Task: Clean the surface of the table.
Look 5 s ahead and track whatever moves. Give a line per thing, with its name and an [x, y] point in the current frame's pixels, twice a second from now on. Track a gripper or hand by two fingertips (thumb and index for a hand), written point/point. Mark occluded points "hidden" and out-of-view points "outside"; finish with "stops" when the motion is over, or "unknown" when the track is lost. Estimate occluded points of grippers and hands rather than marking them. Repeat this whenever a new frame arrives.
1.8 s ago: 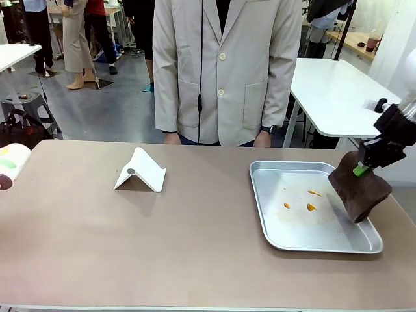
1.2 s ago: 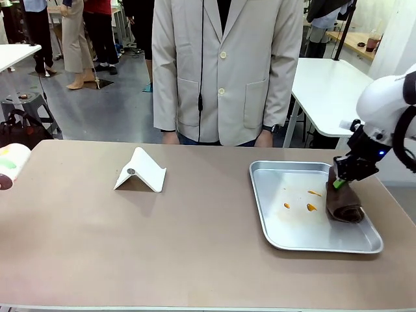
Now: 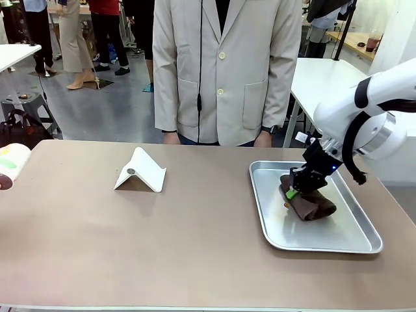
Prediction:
brown folded towel: [307, 198] [287, 201] [285, 201] [295, 200] [314, 199] [321, 191] [323, 161] [353, 141] [376, 159] [370, 179] [370, 179]
robot's right gripper: [289, 198]/[287, 198] [270, 201]/[268, 201] [273, 203]/[271, 203] [282, 201]/[280, 201] [302, 199]/[300, 198] [315, 190]/[314, 189] [315, 145]/[315, 143] [360, 119]/[363, 117] [390, 142]/[392, 139] [373, 163]/[374, 160] [375, 163]/[376, 160]

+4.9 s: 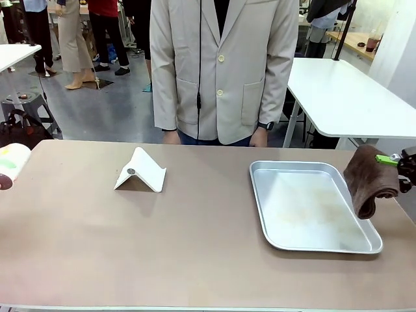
brown folded towel: [370, 179] [370, 179] [369, 179] [342, 155] [278, 134] [231, 149] [223, 170] [223, 169] [218, 171] [217, 174] [215, 176]
pink lint roller with black handle: [5, 165] [5, 165] [5, 165] [15, 137] [62, 129] [109, 152] [128, 162] [129, 161] [137, 156] [143, 157] [145, 161]
human hand on the left: [179, 147]/[174, 154] [181, 145]/[176, 152] [183, 143]/[178, 150] [184, 142]/[180, 149] [185, 141]/[181, 148] [184, 141]/[179, 148] [181, 143]/[177, 151] [182, 145]/[177, 152] [181, 146]/[176, 154] stops
robot's left gripper: outside outside outside outside [32, 116]/[35, 125] [93, 142]/[91, 148] [111, 152]/[108, 157] [115, 149]/[112, 154] [133, 139]/[127, 143] [137, 144]/[130, 147] [138, 147]/[132, 151]
robot's right gripper: [375, 163]/[376, 160] [375, 163]/[376, 160] [375, 163]/[376, 160] [353, 141]/[355, 139] [281, 114]/[282, 112] [227, 136]/[227, 134] [221, 156]/[221, 154] [220, 156]/[220, 154] [214, 158]/[214, 156] [214, 163]/[214, 161] [213, 164]/[213, 163]

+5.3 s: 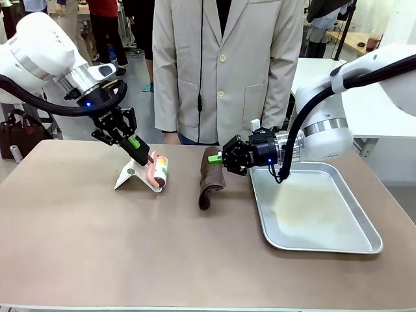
brown folded towel: [211, 177] [210, 185] [212, 190] [214, 191] [214, 192] [214, 192] [215, 192] [215, 193] [216, 194] [217, 194] [220, 195]
robot's left gripper: [139, 149]/[133, 152] [138, 151]/[133, 154] [138, 152]/[133, 155] [140, 154]/[134, 157] [138, 151]/[133, 155] [138, 152]/[133, 156] [138, 152]/[133, 156] [136, 153]/[131, 157] [136, 154]/[131, 158] [138, 150]/[127, 159] [138, 150]/[123, 162]
robot's right gripper: [208, 163]/[208, 161] [207, 170]/[206, 169] [217, 177]/[215, 176] [219, 181]/[217, 180] [218, 181]/[217, 180] [218, 182]/[217, 180] [218, 182]/[217, 180] [219, 183]/[217, 181] [222, 188]/[220, 186] [229, 190]/[216, 180] [233, 192]/[214, 176]

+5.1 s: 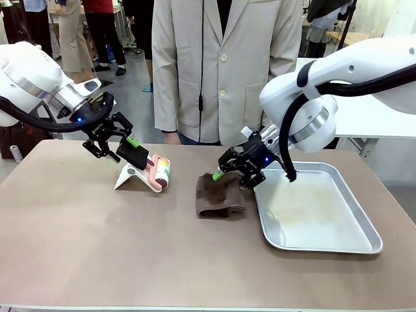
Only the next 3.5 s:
robot's left gripper: [138, 148]/[121, 162] [136, 136]/[117, 154] [125, 126]/[108, 145] [91, 117]/[83, 140] [24, 136]/[32, 167] outside/[6, 181] stops
robot's right gripper: [232, 192]/[214, 178] [237, 192]/[215, 180] [245, 178]/[220, 173] [250, 159]/[226, 145] [277, 179]/[271, 149] [329, 185]/[338, 154] [332, 192]/[343, 161] [333, 191]/[343, 160]

